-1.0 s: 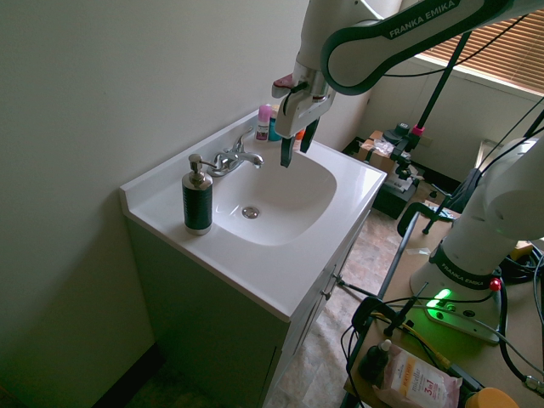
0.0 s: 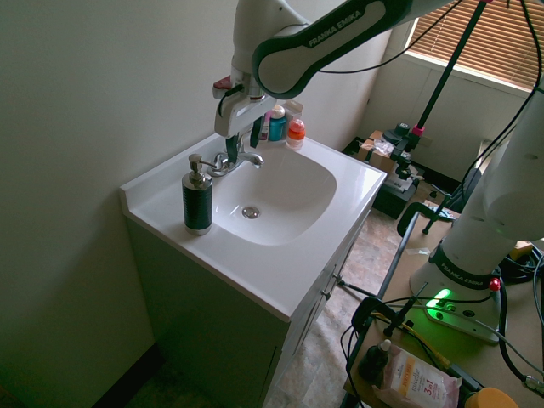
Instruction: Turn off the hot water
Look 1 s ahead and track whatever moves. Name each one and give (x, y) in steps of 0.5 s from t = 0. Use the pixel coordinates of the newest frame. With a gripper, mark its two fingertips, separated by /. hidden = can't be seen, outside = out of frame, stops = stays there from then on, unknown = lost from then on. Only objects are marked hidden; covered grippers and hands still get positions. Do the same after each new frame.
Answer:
robot gripper: (233, 163)/(253, 147) (218, 167)/(238, 151) (211, 180)/(232, 162)

